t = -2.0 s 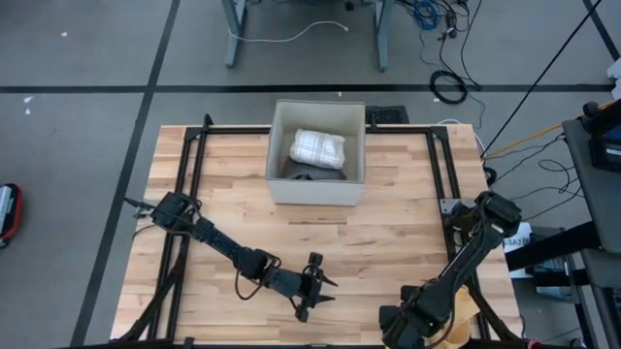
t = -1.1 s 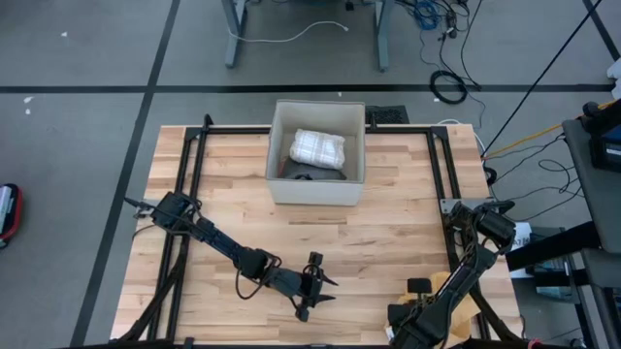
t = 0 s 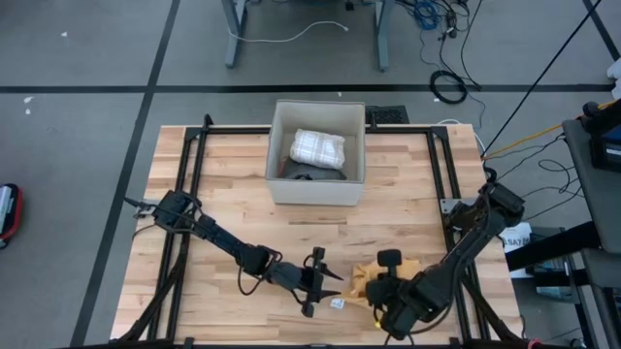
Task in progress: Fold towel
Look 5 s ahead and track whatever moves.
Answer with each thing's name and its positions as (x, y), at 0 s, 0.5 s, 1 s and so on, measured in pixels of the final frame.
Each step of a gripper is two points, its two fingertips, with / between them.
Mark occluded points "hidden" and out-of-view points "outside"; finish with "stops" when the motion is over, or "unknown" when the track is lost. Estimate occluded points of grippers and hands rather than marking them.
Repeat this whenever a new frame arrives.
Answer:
orange towel: (385, 286) (383, 283) (380, 281) (380, 281) (372, 282) (360, 281) (346, 280) (333, 278) (332, 261) (336, 245) (332, 255)
robot's left gripper: (343, 282)/(340, 295) (343, 290)/(340, 303) (336, 283)/(333, 296) (338, 286)/(336, 292) (332, 275)/(332, 275) (317, 255)/(317, 255) (308, 257)/(308, 257) (307, 253)/(307, 253) (303, 251)/(303, 251) (292, 232)/(292, 232) (291, 229)/(291, 229)
robot's right gripper: (374, 282)/(374, 282) (369, 275)/(369, 275) (369, 276)/(369, 276) (368, 276)/(368, 276) (371, 289)/(371, 279) (358, 296)/(358, 281) (334, 271)/(335, 261) (313, 272)/(312, 261) (316, 247)/(316, 246) (354, 228)/(354, 228) (369, 264)/(369, 253)

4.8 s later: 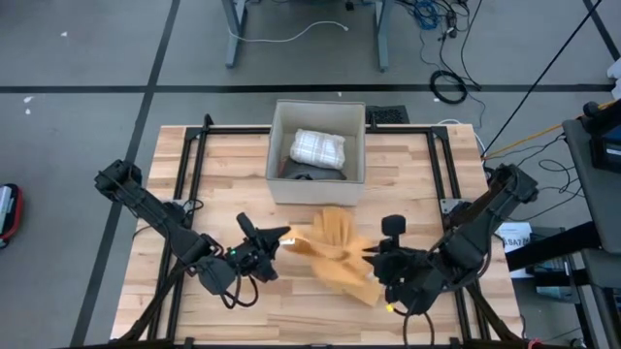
orange towel: (334, 255) (330, 254) (328, 253) (327, 251) (327, 251) (325, 252) (323, 252) (324, 247) (322, 233) (319, 249) (302, 229)
robot's left gripper: (291, 229)/(291, 229) (291, 229)/(291, 229) (291, 229)/(291, 229) (292, 231)/(292, 231) (294, 231)/(294, 231) (293, 231)/(293, 231) (290, 227)/(290, 227) (277, 208)/(277, 208) (252, 174)/(252, 174) (239, 201)/(239, 201) (240, 160)/(240, 160)
robot's right gripper: (363, 254)/(363, 249) (361, 294)/(360, 279) (347, 290)/(345, 282) (339, 276)/(338, 270) (334, 274)/(332, 268) (335, 264)/(334, 263) (344, 259)/(344, 259) (376, 242)/(376, 242) (399, 217)/(399, 217) (396, 238)/(396, 238) (416, 170)/(416, 170)

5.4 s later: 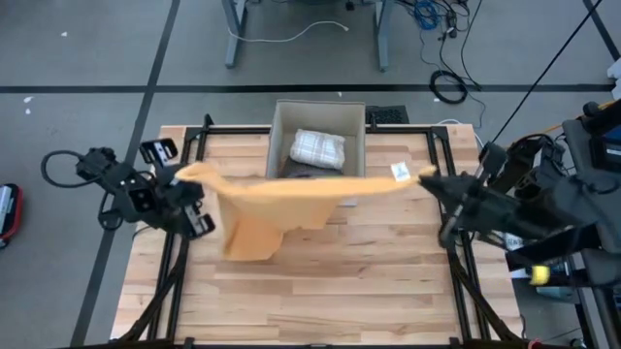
orange towel: (285, 206) (303, 262) (320, 262) (315, 266) (310, 270) (306, 274) (306, 280) (307, 285) stops
robot's left gripper: (196, 165)/(196, 165) (208, 255)/(208, 255) (215, 229)/(215, 229) (193, 129)/(193, 130) (218, 242)/(218, 242) (254, 312)/(254, 312) (279, 323)/(279, 323) (292, 307)/(290, 318) (284, 289)/(280, 308) (273, 286)/(267, 303) (271, 309)/(265, 320)
robot's right gripper: (418, 177)/(418, 177) (428, 250)/(428, 250) (416, 205)/(416, 205) (413, 162)/(413, 162) (409, 230)/(409, 230) (401, 269)/(401, 269) (383, 306)/(383, 306) (374, 319)/(374, 319) (387, 328)/(387, 328) (392, 326)/(392, 326) (391, 323)/(391, 323)

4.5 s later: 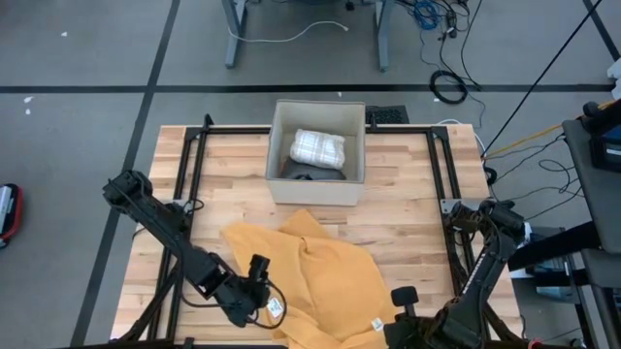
orange towel: (310, 285) (310, 285) (310, 285) (310, 285) (310, 284) (308, 281) (303, 275) (298, 269) (301, 268) stops
robot's left gripper: (273, 286)/(267, 303) (271, 309)/(265, 320) (276, 316)/(270, 326) (282, 310)/(277, 320) (283, 312)/(282, 313) (274, 323)/(274, 323) (240, 291)/(240, 291) (247, 275)/(247, 276) (237, 248)/(236, 259) (261, 317)/(256, 331) (270, 327)/(266, 340)
robot's right gripper: (392, 326)/(392, 326) (391, 323)/(391, 323) (388, 322)/(388, 322) (386, 320)/(386, 320) (386, 319)/(386, 319) (389, 292)/(389, 292) (368, 248)/(368, 248) (353, 214)/(353, 214) (354, 211)/(355, 201) (367, 265)/(365, 252) (377, 292)/(376, 281)

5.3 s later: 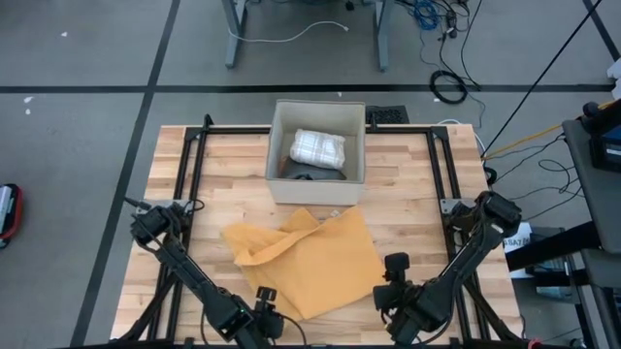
orange towel: (305, 267) (305, 267) (305, 267) (304, 268) (303, 269) (303, 269) (303, 271) (305, 280) stops
robot's left gripper: (275, 319)/(272, 332) (274, 324)/(270, 336) (278, 320)/(275, 330) (278, 323)/(277, 324) (274, 325)/(274, 325) (256, 326)/(256, 326) (251, 319)/(251, 319) (241, 322)/(241, 322) (241, 314)/(237, 323) (242, 313)/(237, 325) (252, 313)/(247, 324)
robot's right gripper: (385, 285)/(384, 275) (387, 283)/(385, 274) (386, 283)/(385, 276) (384, 285)/(383, 279) (382, 277)/(382, 276) (387, 271)/(387, 271) (388, 275)/(388, 275) (383, 315)/(383, 315) (385, 320)/(383, 306) (337, 287)/(334, 275) (308, 275)/(303, 265)

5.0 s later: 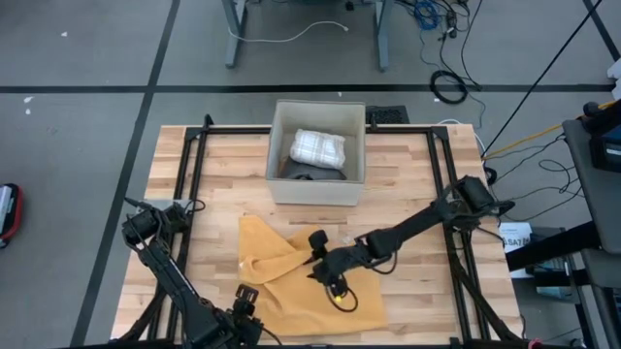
robot's left gripper: (252, 313)/(247, 324) (255, 315)/(251, 327) (253, 315)/(249, 326) (251, 316)/(247, 327) (253, 315)/(249, 327) (263, 269)/(262, 279) (271, 240)/(270, 251) (255, 221)/(255, 232) (259, 215)/(259, 224) (255, 221)/(254, 230) (259, 223)/(258, 227)
robot's right gripper: (308, 275)/(303, 265) (294, 262)/(291, 256) (285, 241)/(285, 241) (298, 216)/(298, 215) (294, 231)/(292, 224) (300, 255)/(296, 248) (317, 273)/(313, 265) (339, 297)/(336, 289) (341, 308)/(339, 300) (347, 310)/(345, 302) (350, 305)/(349, 297)

